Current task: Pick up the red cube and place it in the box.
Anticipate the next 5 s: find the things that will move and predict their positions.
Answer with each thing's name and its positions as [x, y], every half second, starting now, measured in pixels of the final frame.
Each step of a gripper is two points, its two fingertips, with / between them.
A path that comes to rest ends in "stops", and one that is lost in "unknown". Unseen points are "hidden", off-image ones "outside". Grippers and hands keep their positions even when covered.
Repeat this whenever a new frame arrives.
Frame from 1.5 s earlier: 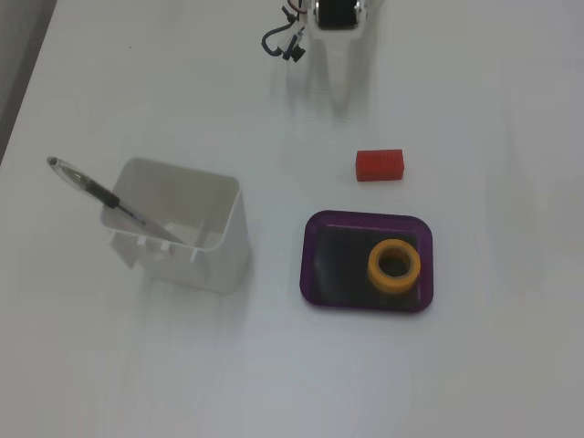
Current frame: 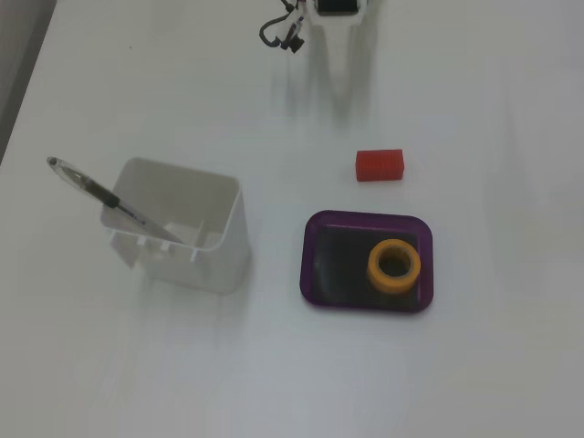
red block: [380, 165] [380, 165] [380, 165] [381, 162] [383, 155] [385, 147] [378, 169] [382, 231] [350, 235] [343, 233] [342, 250]
gripper: [338, 86]/[338, 86] [342, 80]/[342, 83] [393, 122]/[395, 141] [386, 145]/[386, 168] [385, 147]/[385, 162] [390, 145]/[390, 151] [387, 168]/[388, 172] [385, 228]/[386, 233] [349, 235]/[349, 240] [349, 232]/[349, 238] [348, 217]/[348, 236]

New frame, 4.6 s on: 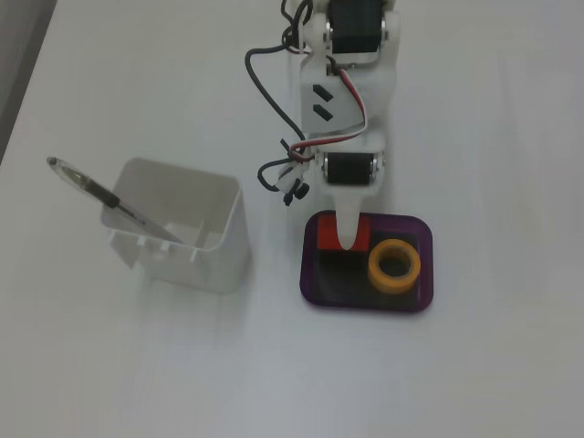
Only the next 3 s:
red block: [343, 233] [342, 255] [341, 264] stops
gripper: [349, 232]/[349, 238] [348, 212]/[349, 231] [356, 61]/[357, 66] [346, 15]/[346, 17] [344, 76]/[343, 80] [342, 87]/[341, 96] [342, 85]/[342, 85]

